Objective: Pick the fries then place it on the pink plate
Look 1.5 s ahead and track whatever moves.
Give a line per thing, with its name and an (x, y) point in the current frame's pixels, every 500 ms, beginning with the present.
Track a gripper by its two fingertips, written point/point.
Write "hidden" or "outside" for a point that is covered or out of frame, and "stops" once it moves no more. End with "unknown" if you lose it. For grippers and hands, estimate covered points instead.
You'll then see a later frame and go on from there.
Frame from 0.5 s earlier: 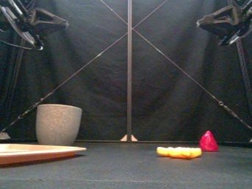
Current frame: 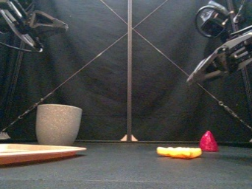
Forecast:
left gripper: (68, 27)/(67, 29) (69, 35)/(68, 37) (67, 40)/(66, 42) (67, 44)/(65, 46)
right gripper: (188, 83)/(189, 82) (169, 110)/(185, 109) (171, 135)/(195, 140) (170, 152)/(198, 159)

